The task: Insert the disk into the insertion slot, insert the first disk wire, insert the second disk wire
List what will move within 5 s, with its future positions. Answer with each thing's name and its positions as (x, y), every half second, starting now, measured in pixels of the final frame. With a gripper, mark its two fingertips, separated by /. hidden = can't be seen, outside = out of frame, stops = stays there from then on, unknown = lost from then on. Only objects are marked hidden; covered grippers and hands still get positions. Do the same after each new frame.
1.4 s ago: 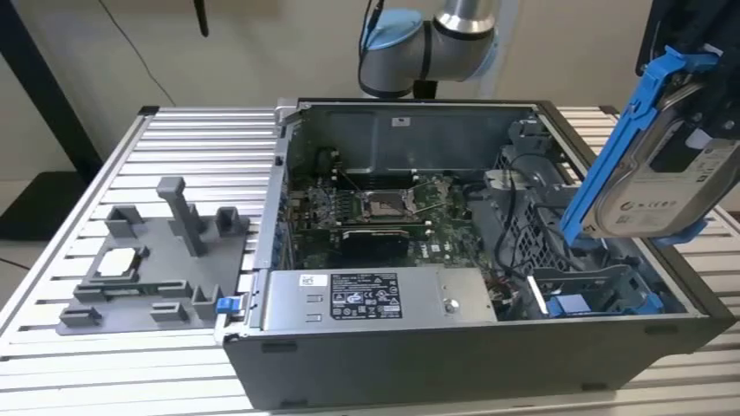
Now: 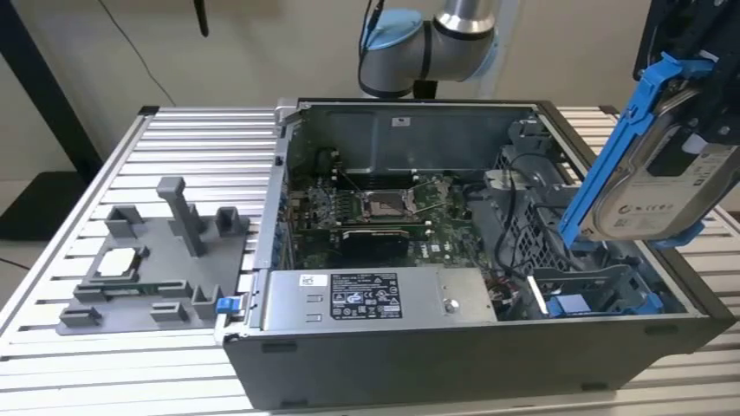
hard disk in blue caddy: (668, 166) (669, 171) (670, 176) (671, 181) (672, 186) (676, 188) (676, 191) (673, 197) (668, 205) (660, 211) (651, 217)
gripper: (650, 161)/(650, 161) (647, 167)/(647, 167) (642, 174)/(642, 174) (644, 179)/(644, 179) (653, 182)/(653, 182) (657, 184)/(657, 184) (657, 187)/(657, 187) (653, 192)/(653, 192) (646, 200)/(646, 200) (636, 203)/(636, 203) (629, 210)/(629, 210)

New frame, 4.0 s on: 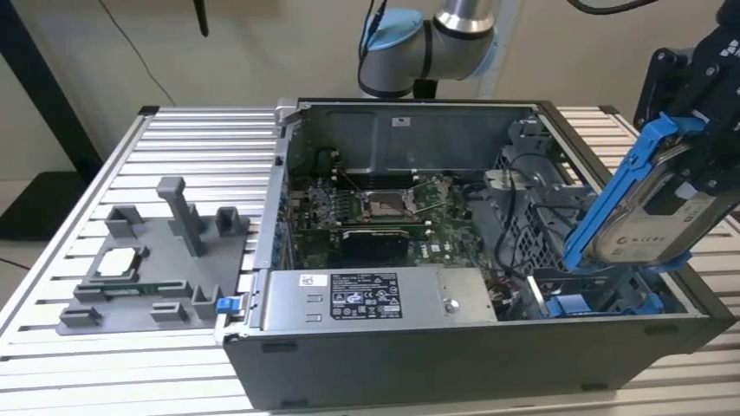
hard disk in blue caddy: (668, 205) (660, 211) (651, 217) (642, 223) (634, 230) (629, 234) (625, 239) (620, 246) (614, 254) (609, 262) (605, 268)
gripper: (646, 200)/(646, 200) (636, 203)/(636, 203) (629, 210)/(629, 210) (621, 217)/(621, 217) (614, 223)/(614, 223) (609, 228)/(609, 228) (607, 234)/(607, 234) (602, 240)/(602, 240) (599, 246)/(599, 246) (599, 245)/(599, 245) (604, 238)/(604, 238)

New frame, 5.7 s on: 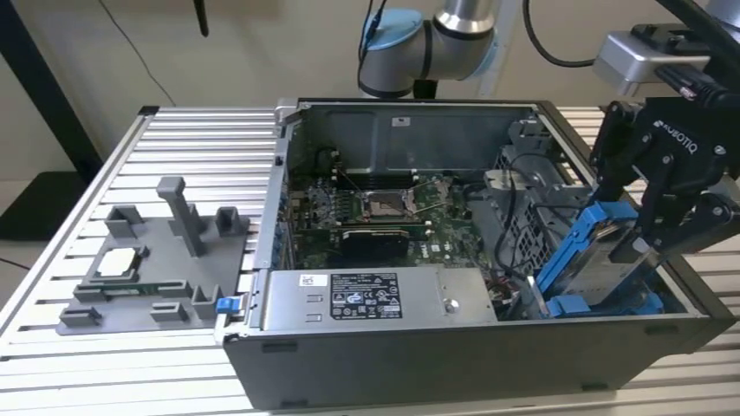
hard disk in blue caddy: (605, 268) (604, 268) (602, 265) (601, 263) (601, 263) (598, 270) (594, 277) (590, 285) (585, 293) (581, 300) (578, 307)
gripper: (590, 195)/(640, 266) (585, 193)/(633, 263) (578, 185)/(621, 253) (579, 186)/(623, 255) (587, 197)/(634, 272) (597, 243)/(597, 243) (595, 243)/(595, 243) (595, 243)/(595, 243) (584, 195)/(631, 271) (587, 188)/(634, 263) (588, 180)/(634, 253)

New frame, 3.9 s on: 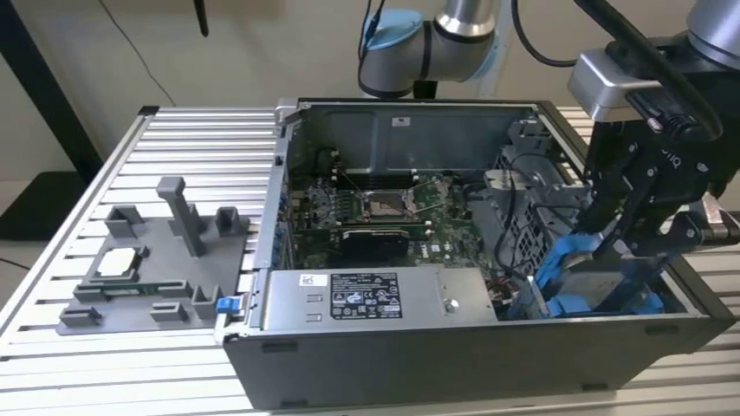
hard disk in blue caddy: (586, 291) (582, 298) (578, 305) (574, 312) (571, 318) stops
gripper: (583, 196)/(630, 272) (586, 189)/(634, 265) (588, 182)/(635, 255) (589, 175)/(634, 245) (591, 172)/(635, 239) (588, 166)/(631, 231) (584, 167)/(625, 232) (581, 171)/(621, 236) (590, 204)/(595, 213) (591, 211)/(591, 211) (591, 211)/(591, 211)

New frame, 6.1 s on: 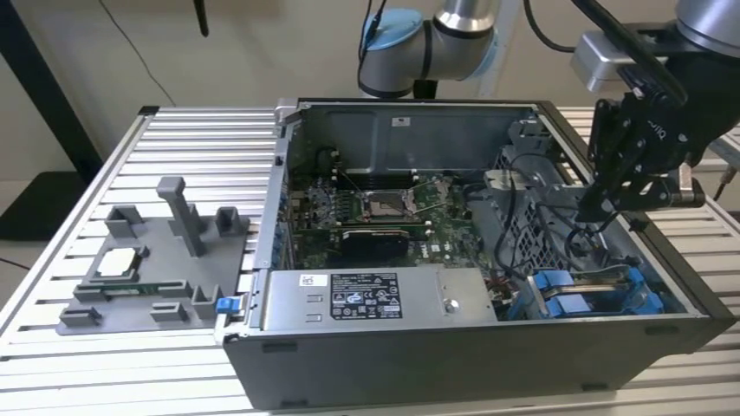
gripper: (592, 212)/(592, 212) (593, 214)/(593, 214) (595, 218)/(595, 218) (595, 219)/(595, 219) (595, 220)/(595, 220) (595, 221)/(595, 221) (596, 223)/(596, 223) (598, 225)/(598, 225) (599, 227)/(599, 227) (601, 230)/(601, 230) (604, 236)/(604, 236)

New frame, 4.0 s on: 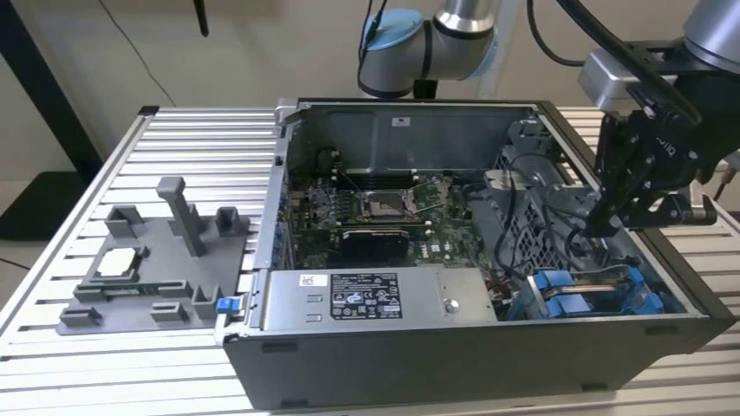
black disk cable: (558, 213) (559, 213) (560, 214) (561, 215) (562, 216) (563, 217) (565, 218) (567, 220) (569, 219) stops
gripper: (599, 227)/(599, 227) (601, 230)/(601, 230) (604, 236)/(604, 236) (605, 236)/(605, 236) (605, 237)/(605, 237) (608, 242)/(608, 242) (611, 247)/(611, 247) (613, 252)/(613, 252) (615, 255)/(615, 255) (619, 257)/(619, 257) (621, 258)/(621, 258)

